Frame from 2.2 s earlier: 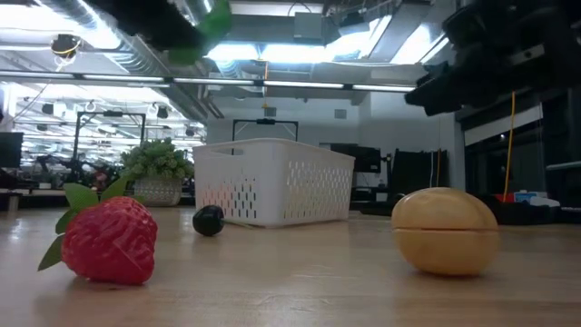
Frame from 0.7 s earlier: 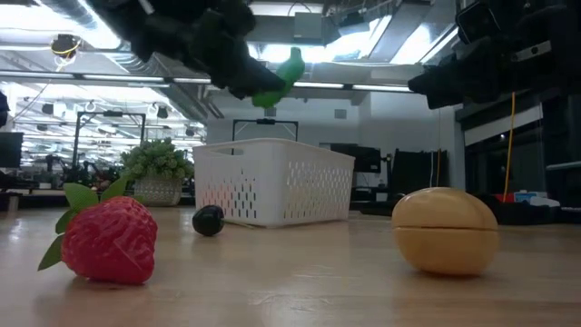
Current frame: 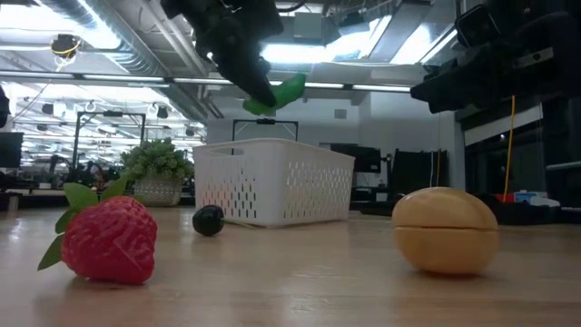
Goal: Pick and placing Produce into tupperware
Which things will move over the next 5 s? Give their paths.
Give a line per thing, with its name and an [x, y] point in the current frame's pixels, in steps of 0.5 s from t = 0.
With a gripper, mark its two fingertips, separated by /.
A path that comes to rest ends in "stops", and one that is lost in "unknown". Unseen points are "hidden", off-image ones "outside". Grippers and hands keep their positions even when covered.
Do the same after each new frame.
green toy pepper: [276, 96] [274, 107] [272, 117] [277, 125] [290, 129] [294, 158] stops
robot's left gripper: [277, 107]/[273, 105] [272, 99]/[267, 97] [272, 107]/[267, 105] [269, 137]/[265, 134] [287, 139]/[283, 137] [296, 162]/[293, 163] [298, 166]/[294, 168] [296, 167]/[294, 168] [295, 162]/[293, 164] [271, 98]/[262, 94] [219, 88]/[208, 83]
robot's right gripper: [414, 93]/[409, 95] [413, 95]/[409, 97] [414, 96]/[409, 98] [415, 100]/[410, 101] [415, 100]/[410, 101] [415, 100]/[410, 102] [415, 101]/[410, 102] [415, 100]/[410, 102] [415, 100]/[410, 102] [415, 99]/[411, 101] [431, 98]/[424, 100]

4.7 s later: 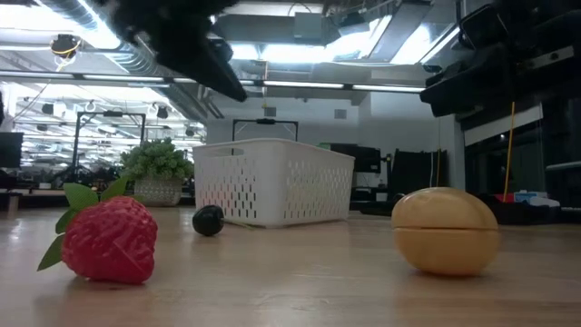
robot's left gripper: [246, 99]/[236, 95] [207, 88]/[196, 85] [174, 78]/[162, 73] [158, 63]/[150, 60] [154, 62]/[152, 61] [155, 61]/[152, 60] [158, 64]/[148, 59] [160, 65]/[146, 59] [161, 66]/[145, 59] [159, 66]/[147, 61] [155, 66]/[149, 63]
robot's right gripper: [424, 97]/[418, 99] [422, 96]/[415, 99] [407, 30]/[397, 39] [429, 9]/[390, 40] [557, 28]/[424, 90] [543, 42]/[415, 89] [474, 139]/[382, 154] [467, 140]/[377, 154] [483, 207]/[384, 199] [489, 253]/[390, 233] [475, 263]/[378, 240]

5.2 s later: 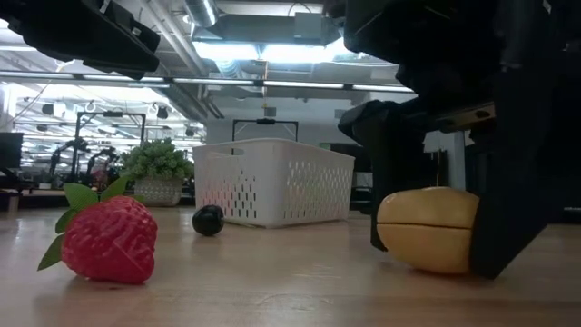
tan toy potato: [431, 230] [413, 226] [395, 205] [377, 158] [359, 110] [342, 84] [329, 89] [313, 104] [309, 95] [297, 133] [291, 142]
robot's left gripper: [154, 66]/[150, 64] [152, 66]/[152, 66] [156, 67]/[148, 64] [209, 72]/[205, 69] [239, 79]/[239, 78] [249, 82]/[247, 81] [251, 90]/[251, 90] [248, 93]/[246, 91] [244, 110]/[241, 108] stops
robot's right gripper: [473, 274]/[381, 249] [457, 275]/[391, 256] [403, 248]/[360, 241] [350, 58]/[328, 84] [349, 66]/[334, 84] [329, 77]/[319, 92] [321, 87]/[312, 99] [312, 110]/[300, 121] [315, 98]/[299, 107] [298, 141]/[282, 146] [292, 151]/[272, 153]

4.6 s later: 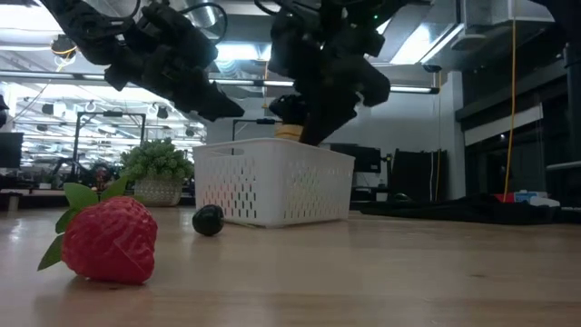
robot's left gripper: [243, 113]/[239, 110] [241, 113]/[240, 112] [240, 114]/[240, 114] [241, 115]/[239, 113] [241, 115]/[238, 113] [242, 115]/[237, 112] [220, 85]/[214, 80] [207, 61]/[202, 56] [195, 50]/[191, 48] [177, 31]/[176, 31] [169, 95]/[158, 95]
robot's right gripper: [299, 149]/[282, 153] [292, 151]/[273, 154] [294, 151]/[273, 154] [294, 151]/[272, 154] [292, 148]/[266, 152] [317, 84]/[290, 105] [342, 61]/[314, 83] [344, 67]/[320, 89] [363, 45]/[327, 72] [362, 39]/[326, 65] [356, 39]/[323, 66]

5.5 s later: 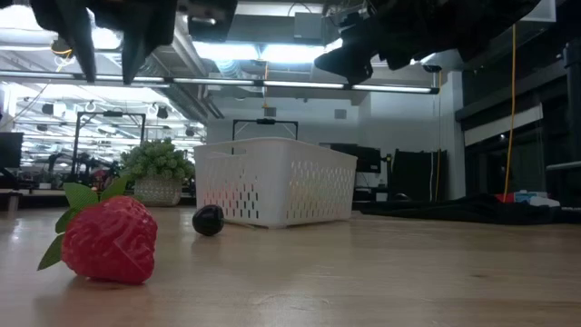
robot's left gripper: [119, 82]/[90, 80] [65, 81]/[11, 77] [74, 82]/[10, 73] [87, 91]/outside [93, 106]/outside [72, 175]/outside [80, 175]/outside [85, 175]/outside [122, 128]/[42, 101] [70, 68]/outside outside
robot's right gripper: [341, 40]/[315, 64] [344, 32]/[317, 61] [351, 24]/[320, 55] [351, 24]/[320, 55] [353, 21]/[321, 53] stops

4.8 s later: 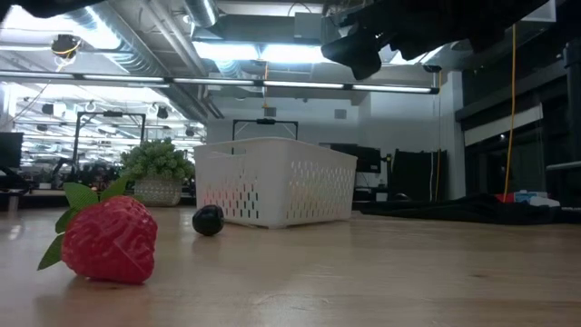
robot's right gripper: [357, 22]/[323, 54] [354, 11]/[316, 52] [345, 31]/[306, 73] [346, 32]/[305, 71] [346, 33]/[305, 71] [359, 23]/[310, 64] [360, 22]/[311, 63] [361, 21]/[311, 62] [380, 6]/[320, 53] stops

